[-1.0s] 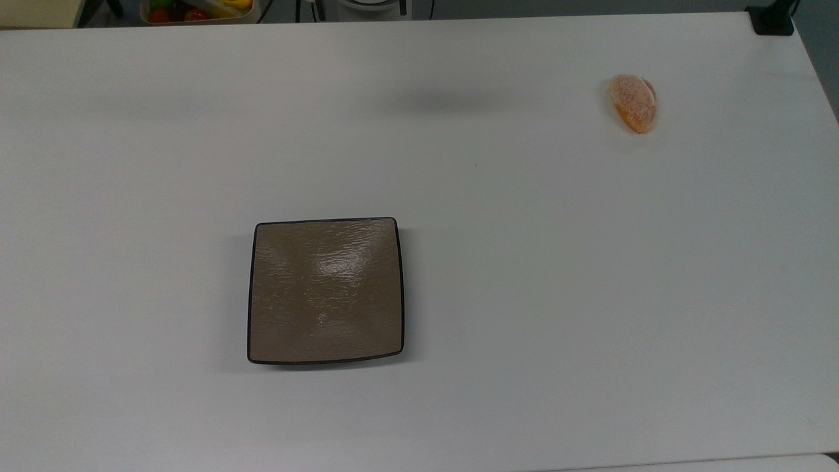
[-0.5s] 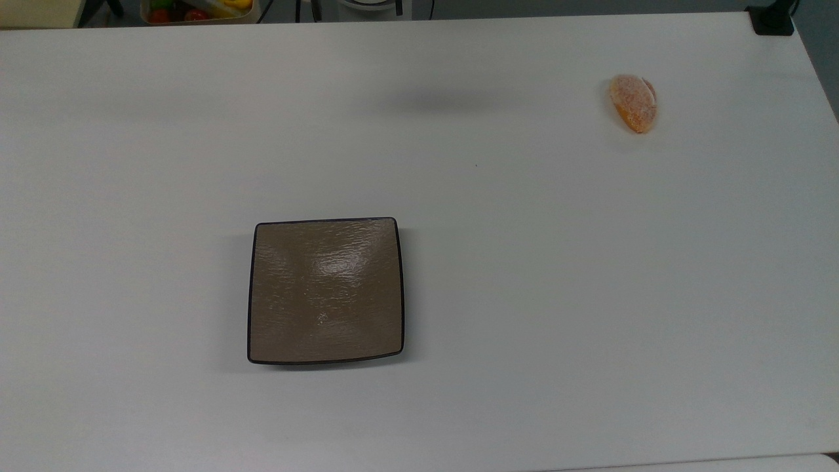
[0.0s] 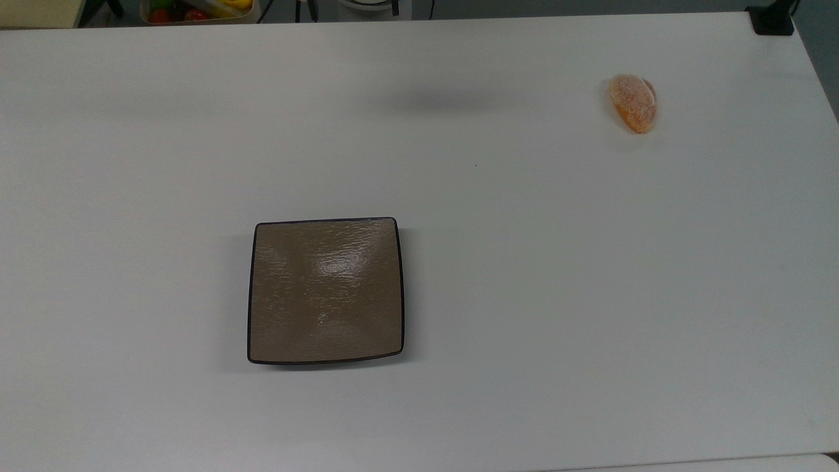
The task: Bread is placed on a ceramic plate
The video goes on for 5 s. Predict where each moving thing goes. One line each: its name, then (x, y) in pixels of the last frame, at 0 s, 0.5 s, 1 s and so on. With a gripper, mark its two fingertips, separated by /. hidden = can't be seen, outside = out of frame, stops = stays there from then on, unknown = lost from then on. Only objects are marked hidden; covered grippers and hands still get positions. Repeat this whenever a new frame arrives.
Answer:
bread roll: (633, 104) (633, 104) (633, 104) (633, 104) (633, 104) (633, 104) (633, 104) (633, 104) (637, 104) (639, 98) (620, 65)
gripper: (317, 18)/(389, 12) (328, 21)/(399, 15) (431, 26)/(497, 11) (546, 1)/outside (603, 36)/(659, 23) (617, 75)/(668, 61) (621, 92)/(669, 77) (615, 109)/(661, 96) (623, 112)/(649, 104) (632, 109)/(645, 106) (612, 73)/(625, 70)

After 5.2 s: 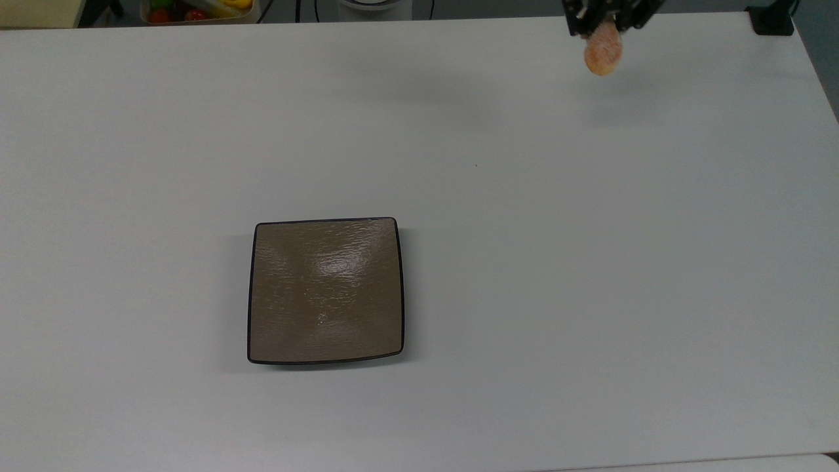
bread roll: (603, 43) (499, 23) (401, 50) (348, 133) (314, 225) (317, 278) (325, 295) stops
gripper: (589, 49)/(603, 47) (482, 26)/(497, 23) (388, 53)/(403, 50) (342, 143)/(359, 138) (306, 231)/(326, 227) (308, 291)/(330, 286) (307, 309)/(347, 300) (307, 309)/(369, 295) (288, 243)/(360, 235) (246, 50)/(319, 55) outside

